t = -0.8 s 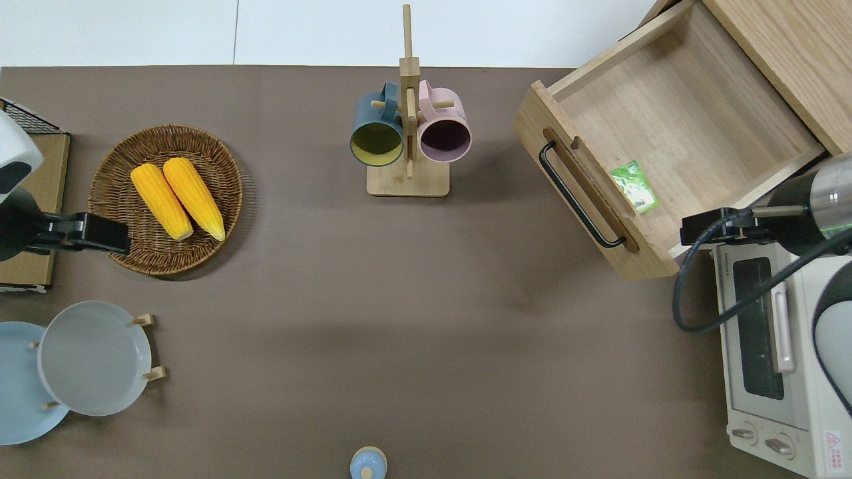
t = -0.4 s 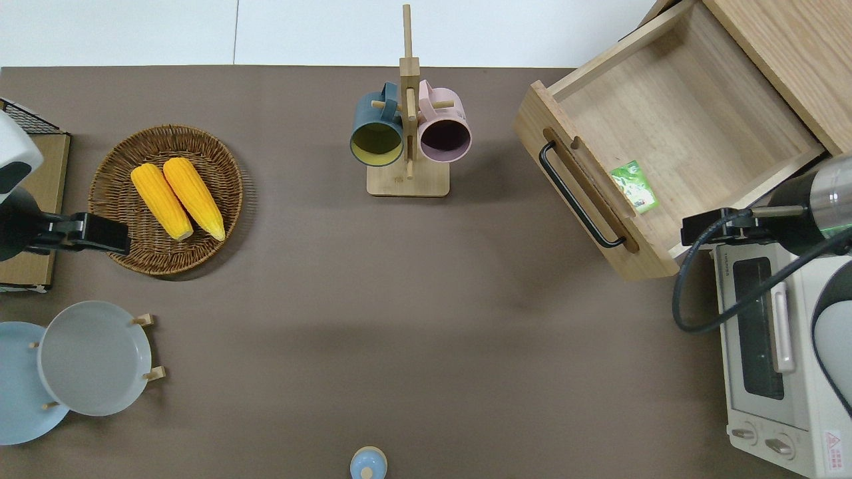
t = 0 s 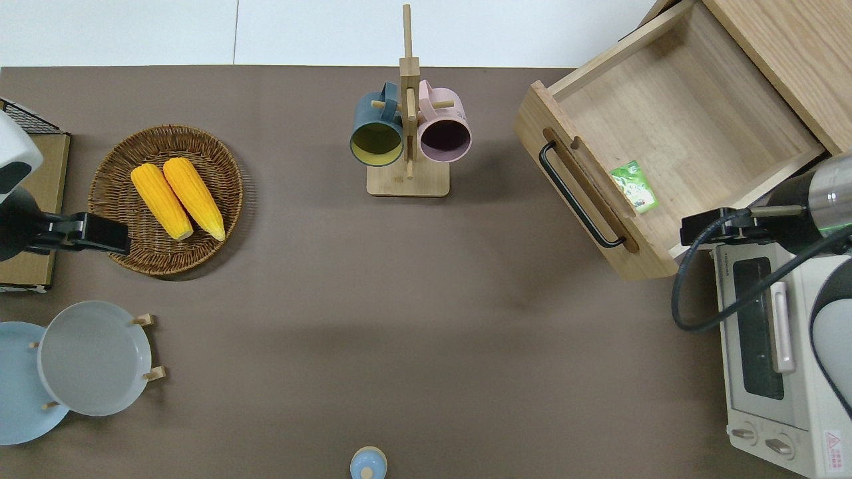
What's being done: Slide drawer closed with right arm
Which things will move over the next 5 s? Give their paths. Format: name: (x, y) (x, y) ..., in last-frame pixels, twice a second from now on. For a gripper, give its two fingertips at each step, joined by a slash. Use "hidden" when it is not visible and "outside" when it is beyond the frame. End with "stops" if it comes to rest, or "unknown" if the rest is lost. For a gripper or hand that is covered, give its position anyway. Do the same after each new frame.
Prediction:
wooden drawer with black handle: (668, 138) (668, 138) (668, 138) (668, 138) (668, 138) (668, 138) (668, 138) (668, 138) (668, 138) (671, 136) (695, 121)
right gripper: (684, 222)/(684, 241) (686, 224)/(686, 242) (692, 225)/(692, 244) (690, 229)/(690, 247) (636, 243)/(636, 261) (577, 251)/(578, 267) (544, 240)/(548, 255) (511, 230)/(518, 243) (540, 203)/(548, 216) (570, 181)/(578, 194) (599, 161)/(607, 174)

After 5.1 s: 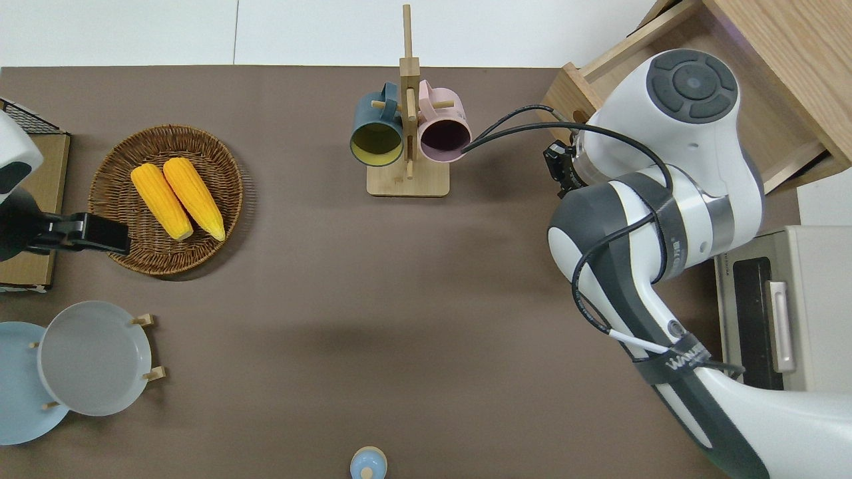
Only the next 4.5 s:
wooden drawer with black handle: (699, 118) (736, 94) (762, 77) (786, 60) (800, 51) (805, 47) stops
right gripper: (603, 158)/(611, 172) (642, 133)/(650, 146) (670, 116)/(678, 130) (697, 105)/(705, 118) (714, 99)/(722, 113) (720, 97)/(728, 110) (681, 114)/(689, 128) (621, 147)/(629, 161) (596, 194)/(599, 211) (646, 218)/(646, 237)

